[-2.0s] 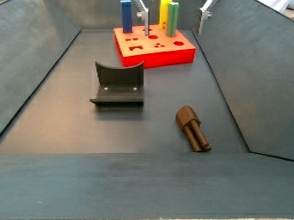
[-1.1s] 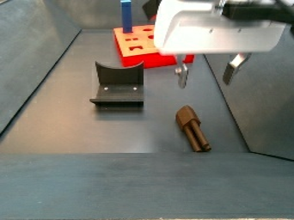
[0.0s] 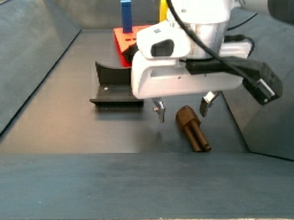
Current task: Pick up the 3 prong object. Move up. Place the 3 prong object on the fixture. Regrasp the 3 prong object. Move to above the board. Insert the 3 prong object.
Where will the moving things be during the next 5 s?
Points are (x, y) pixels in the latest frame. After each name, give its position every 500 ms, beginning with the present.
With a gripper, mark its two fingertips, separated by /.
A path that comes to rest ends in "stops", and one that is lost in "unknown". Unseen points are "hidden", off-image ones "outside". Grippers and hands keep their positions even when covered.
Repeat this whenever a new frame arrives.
brown three-prong object: (192, 127) (192, 127) (191, 127) (190, 126) (190, 120) (194, 106) (197, 91) (204, 67) (197, 45) (167, 35) (145, 34)
gripper: (163, 119)/(199, 114) (170, 127)/(203, 121) (177, 124)/(192, 121) (177, 123)/(192, 121) (177, 117)/(192, 115) (179, 104)/(195, 102) (180, 88)/(198, 87) (185, 67)/(204, 66) (177, 44)/(197, 43) (154, 37)/(173, 37) (135, 36)/(153, 37)

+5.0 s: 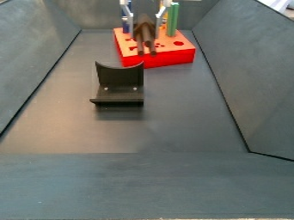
brown three-prong object: (145, 34) (130, 26) (119, 23) (117, 24) (118, 37) (120, 63) (119, 76) stops
gripper: (135, 36)/(153, 37) (120, 27)/(138, 28) (110, 22)/(127, 23) (109, 19)/(127, 20) (110, 28)/(128, 29) (111, 58)/(127, 58) (111, 69)/(126, 69) (101, 66)/(134, 66) (97, 44)/(133, 43) (94, 16)/(132, 14) (97, 7)/(134, 3)

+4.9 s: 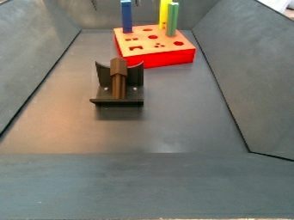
brown three-prong object: (119, 77) (119, 77) (119, 77) (119, 77) (119, 77) (119, 77) (119, 77) (119, 77) (119, 77) (119, 75) (117, 54)
gripper: (97, 6)/(135, 3) (97, 9)/(134, 4) (96, 11)/(135, 5) (96, 9)/(136, 5) (96, 7)/(137, 4) (97, 12)/(138, 9) (103, 45)/(140, 42) (104, 66)/(139, 63) (104, 74)/(137, 72) (114, 73)/(128, 73) (109, 51)/(124, 50)

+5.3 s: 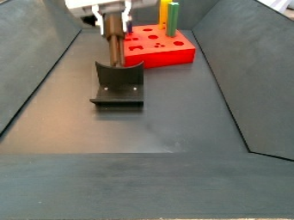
brown three-prong object: (115, 39) hidden hidden hidden hidden hidden hidden hidden hidden hidden (161, 26)
gripper: (108, 35)/(124, 32) (104, 4)/(122, 0) outside outside outside outside outside outside (156, 1)/(168, 3) (156, 16)/(166, 18) (155, 21)/(165, 23)

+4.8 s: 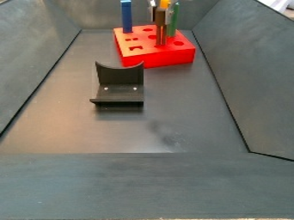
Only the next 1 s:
gripper: (155, 20)/(165, 22) (154, 23)/(164, 25) (154, 25)/(164, 28)

